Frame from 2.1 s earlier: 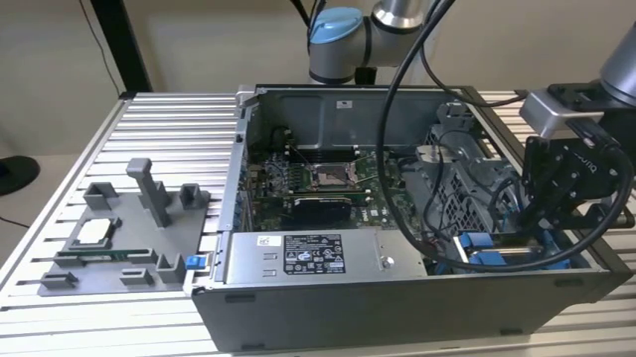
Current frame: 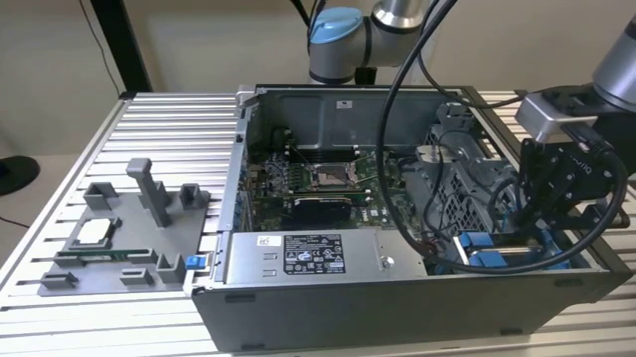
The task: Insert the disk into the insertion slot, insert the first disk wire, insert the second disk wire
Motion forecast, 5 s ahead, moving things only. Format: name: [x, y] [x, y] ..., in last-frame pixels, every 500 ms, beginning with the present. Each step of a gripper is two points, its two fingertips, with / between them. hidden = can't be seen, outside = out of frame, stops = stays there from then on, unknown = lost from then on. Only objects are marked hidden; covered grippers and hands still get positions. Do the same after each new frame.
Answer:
gripper: [524, 227]/[524, 227] [522, 230]/[522, 230] [520, 232]/[520, 232] [521, 231]/[521, 231] [528, 222]/[528, 222] [532, 217]/[532, 217] [533, 216]/[533, 216] [529, 218]/[529, 218] [527, 219]/[527, 219] [529, 218]/[529, 218] [539, 216]/[539, 216]

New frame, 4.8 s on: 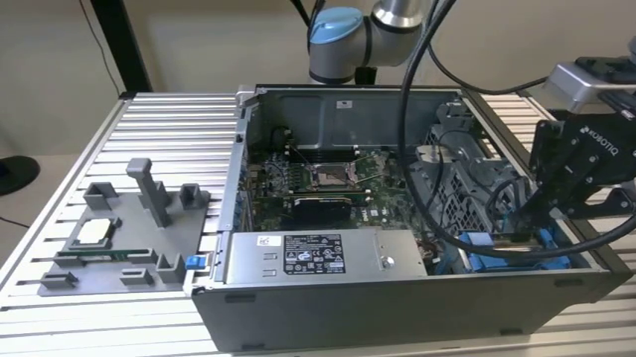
gripper: [533, 217]/[533, 217] [546, 214]/[546, 214] [555, 213]/[555, 213] [557, 212]/[557, 212] [556, 211]/[556, 211] [539, 177]/[588, 233] [536, 179]/[583, 235] [533, 181]/[579, 236] [531, 181]/[576, 237] [531, 181]/[576, 237] [544, 214]/[544, 214]

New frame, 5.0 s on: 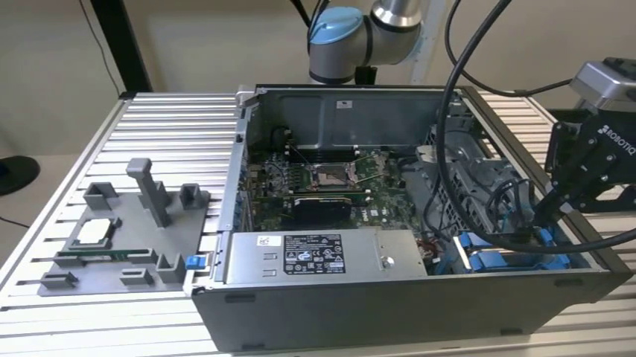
thin black disk wire: [517, 196] [517, 194] [517, 192] [517, 190] [511, 188] [505, 186] [500, 186] [495, 187] [496, 189] stops
gripper: [544, 214]/[544, 214] [544, 214]/[544, 214] [544, 213]/[544, 213] [548, 206]/[548, 206] [544, 203]/[544, 203] [534, 202]/[534, 202] [520, 203]/[520, 203] [518, 205]/[518, 205] [518, 207]/[518, 207] [522, 208]/[522, 208] [520, 212]/[520, 212]

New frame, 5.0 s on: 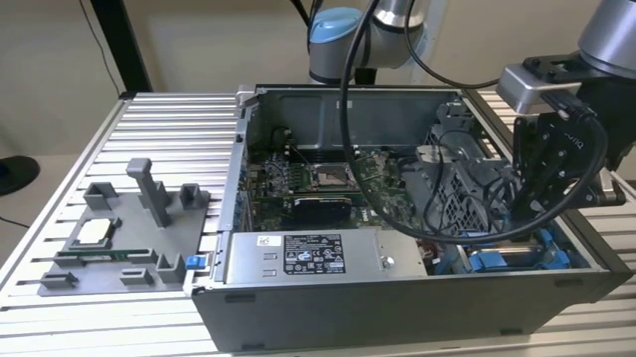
gripper: [520, 212]/[520, 212] [517, 217]/[517, 217] [516, 220]/[516, 220] [517, 222]/[517, 222] [516, 224]/[516, 224] [515, 225]/[515, 225] [515, 226]/[515, 226] [514, 227]/[514, 227] stops

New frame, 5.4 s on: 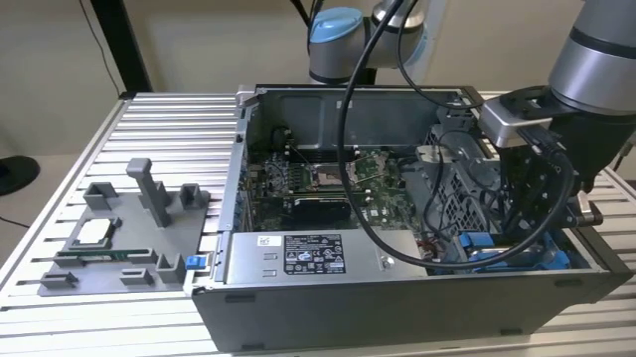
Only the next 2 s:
gripper: [510, 232]/[510, 232] [495, 200]/[536, 255] [498, 196]/[541, 251] [506, 184]/[552, 239] [513, 173]/[562, 228]

